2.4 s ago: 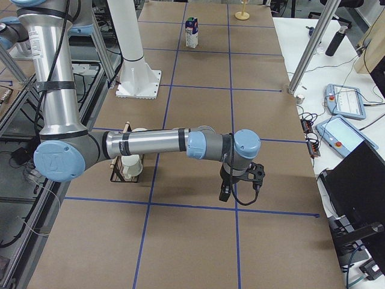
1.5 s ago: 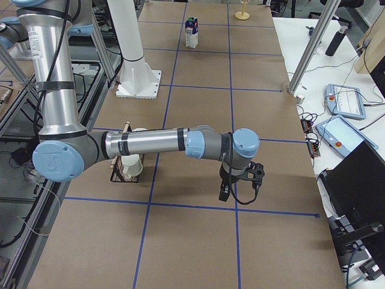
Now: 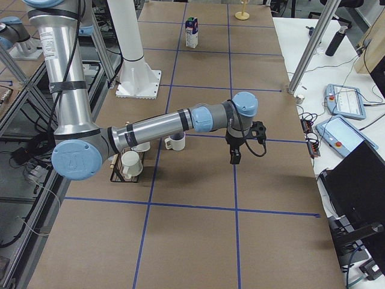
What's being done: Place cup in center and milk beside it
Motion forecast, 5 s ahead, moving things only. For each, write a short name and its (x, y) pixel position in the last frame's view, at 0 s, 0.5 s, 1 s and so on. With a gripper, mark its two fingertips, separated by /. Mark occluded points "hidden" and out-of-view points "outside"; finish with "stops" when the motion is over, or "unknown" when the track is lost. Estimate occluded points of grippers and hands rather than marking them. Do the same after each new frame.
white mug: (176, 141) (176, 141) (176, 141) (176, 141) (176, 141) (191, 128) (212, 109) (234, 89) (234, 82) stops
robot's right gripper: (224, 138)/(229, 155) (206, 125)/(213, 141) (186, 129)/(194, 143) (180, 133)/(189, 147) (180, 139)/(185, 147) (185, 139)/(186, 140) (214, 120)/(214, 121) (239, 91)/(239, 91) (239, 83)/(240, 83) (235, 82)/(235, 82) (234, 85)/(234, 85)

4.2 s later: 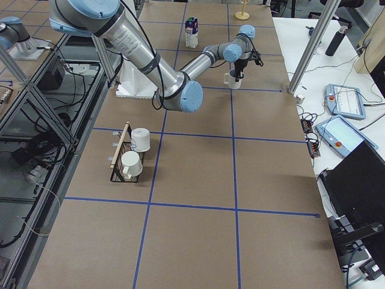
robot's left gripper: outside outside outside outside outside (204, 6)/(202, 10) (197, 16)/(193, 21) (196, 16)/(191, 21) (195, 15)/(190, 20) (194, 17)/(190, 23) (195, 21)/(191, 26)
robot's right gripper: (237, 81)/(237, 82) (234, 83)/(234, 83) (234, 85)/(234, 86) (235, 81)/(238, 88) (241, 87)/(243, 98) (242, 96)/(242, 108) (241, 99)/(241, 111) (240, 100)/(241, 112) (238, 103)/(239, 114) stops

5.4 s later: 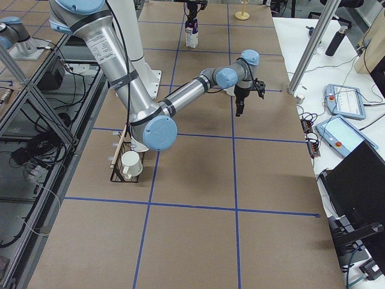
blue and white milk carton: (192, 33) (194, 31) (200, 32) (210, 40) (221, 51) (231, 62) (232, 67) (231, 71) stops
robot's left gripper: (194, 24)/(191, 28) (195, 21)/(193, 24) (201, 22)/(200, 25) (212, 29)/(211, 32) (227, 43)/(227, 46) (235, 52)/(235, 56) (234, 58)/(235, 61) (232, 61)/(232, 64) (236, 51)/(237, 58) (236, 23)/(237, 29) (228, 4)/(228, 10)
robot's right gripper: (237, 104)/(237, 116) (237, 104)/(238, 116) (237, 103)/(238, 115) (237, 104)/(238, 116) (237, 104)/(237, 116) (237, 104)/(237, 116) (236, 105)/(237, 117) (236, 106)/(237, 118) (236, 105)/(237, 117) (240, 107)/(240, 119) (243, 116)/(243, 129)

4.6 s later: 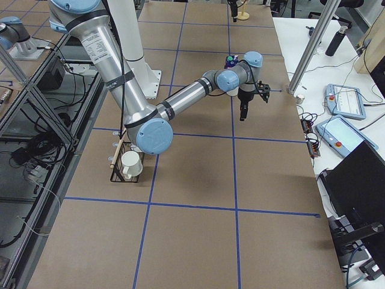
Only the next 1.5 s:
robot's left gripper: (234, 18)/(236, 23) (227, 2)/(226, 8) outside/(221, 3) outside/(223, 3)
robot's right gripper: (241, 108)/(241, 120) (244, 121)/(244, 133) (242, 147)/(243, 163) (236, 165)/(237, 184)

